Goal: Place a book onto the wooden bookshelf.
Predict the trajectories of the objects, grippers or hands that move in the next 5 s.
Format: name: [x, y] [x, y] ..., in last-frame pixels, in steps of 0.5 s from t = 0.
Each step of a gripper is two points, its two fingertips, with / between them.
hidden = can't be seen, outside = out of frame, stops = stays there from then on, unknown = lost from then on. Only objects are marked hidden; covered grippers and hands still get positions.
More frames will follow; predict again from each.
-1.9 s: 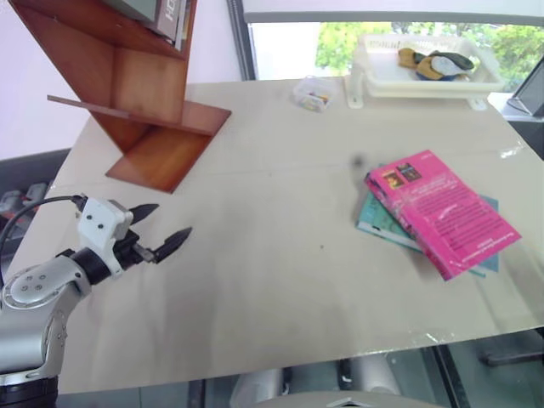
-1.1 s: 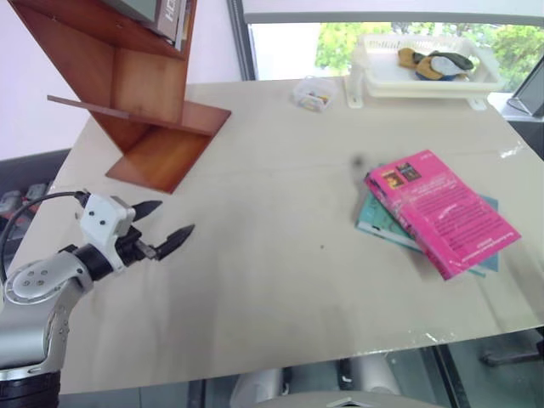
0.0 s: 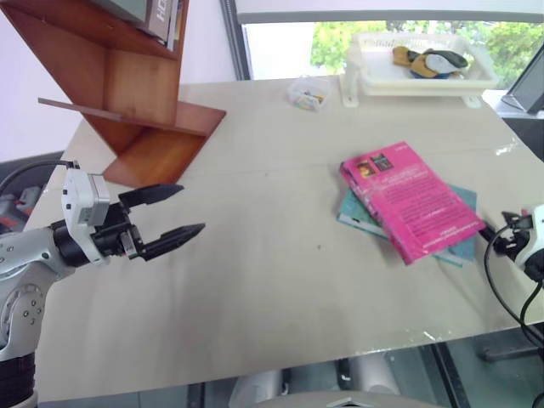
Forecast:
pink book: [409, 200] [397, 196] [390, 196] [383, 196] [369, 192] [336, 198] [294, 212] [277, 222] [280, 222] [282, 223] [288, 222]
teal book: [410, 213] [403, 211] [402, 210] [401, 210] [388, 205] [354, 205] [316, 213] [299, 220] [302, 221] [305, 221] [311, 221]
left gripper: [184, 187]/[206, 224] [185, 190]/[206, 229] [186, 193]/[204, 232] [187, 196]/[203, 236] [187, 197]/[197, 242] [186, 196]/[196, 242] [182, 196]/[194, 241] [184, 203]/[198, 245] [189, 214]/[204, 249] [193, 226]/[211, 252] [216, 224]/[232, 245]
right gripper: [476, 224]/[502, 212] [456, 204]/[481, 192] [456, 201]/[479, 198] [455, 199]/[476, 204] [434, 193]/[455, 200] [396, 187]/[415, 186] [352, 187]/[368, 181] [351, 201]/[365, 191] [383, 220]/[393, 206] [414, 239]/[421, 221] [434, 241]/[437, 218]

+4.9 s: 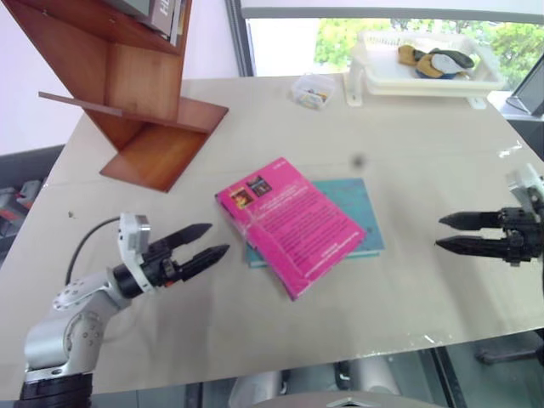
pink book: [288, 222] [288, 222] [291, 222] [293, 222] [293, 222] [290, 223] [273, 224] [261, 222] stops
left gripper: [212, 224]/[230, 246] [228, 224]/[243, 244] [239, 231]/[252, 246] [240, 229]/[251, 237] [215, 224]/[226, 242] [180, 211]/[191, 250] [170, 202]/[181, 248] [174, 206]/[188, 242] [178, 215]/[191, 232] [190, 237]/[198, 240] [201, 248]/[206, 240]
right gripper: [435, 242]/[439, 221] [429, 237]/[429, 206] [430, 234]/[429, 199] [410, 232]/[411, 200] [380, 244]/[380, 214] [355, 256]/[355, 225] [331, 253]/[329, 223] [336, 256]/[332, 227] [368, 245]/[363, 216] [405, 211]/[396, 176] [426, 190]/[418, 154]

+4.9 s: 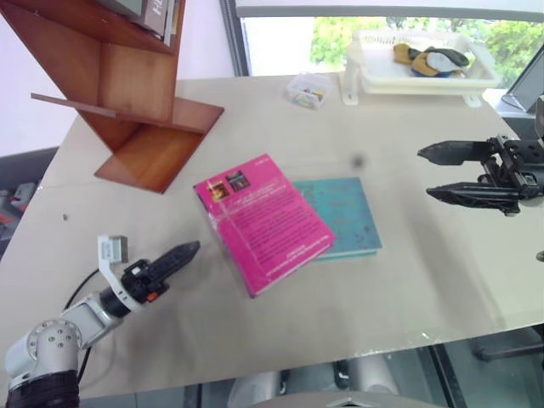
pink book: [263, 220] [264, 220] [267, 217] [271, 210] [275, 214] [274, 217] [277, 207] [279, 162] [281, 110] [284, 57] [243, 61]
teal book: [309, 220] [311, 220] [314, 218] [319, 215] stops
left gripper: [196, 249]/[200, 242] [223, 243]/[230, 231] [243, 236]/[250, 223] [249, 229]/[256, 219] [250, 226]/[257, 216] [240, 227]/[246, 216] [240, 218]/[246, 209] [242, 177]/[249, 170] [238, 116]/[248, 122] [234, 55]/[247, 74] [200, 55]/[209, 78]
right gripper: [426, 190]/[416, 154] [427, 189]/[422, 154] [428, 188]/[426, 155] [426, 190]/[425, 157] [425, 190]/[425, 159] [425, 190]/[426, 158] [427, 188]/[428, 157] [441, 178]/[441, 153] [465, 166]/[462, 146] [488, 154]/[483, 138] [491, 149]/[484, 134]

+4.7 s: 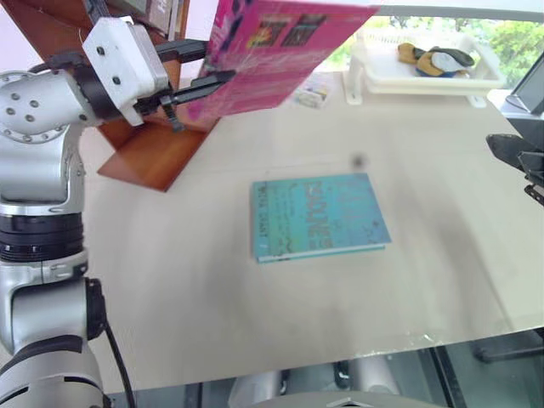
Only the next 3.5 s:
pink book: [274, 54] [223, 67] [173, 80] [132, 84] [118, 88] [114, 88] [108, 89] [105, 90]
left gripper: [224, 49]/[236, 73] [184, 59]/[191, 81] [144, 69]/[145, 89] [105, 69]/[103, 92] [78, 60]/[81, 99] [47, 45]/[63, 101] [38, 35]/[72, 92] [88, 57]/[122, 105]
right gripper: [492, 151]/[485, 137] [490, 147]/[483, 132] [488, 142]/[481, 126] [486, 139]/[480, 124] [488, 137]/[481, 121] [490, 135]/[483, 119] [492, 130]/[486, 115] [493, 138]/[487, 123]

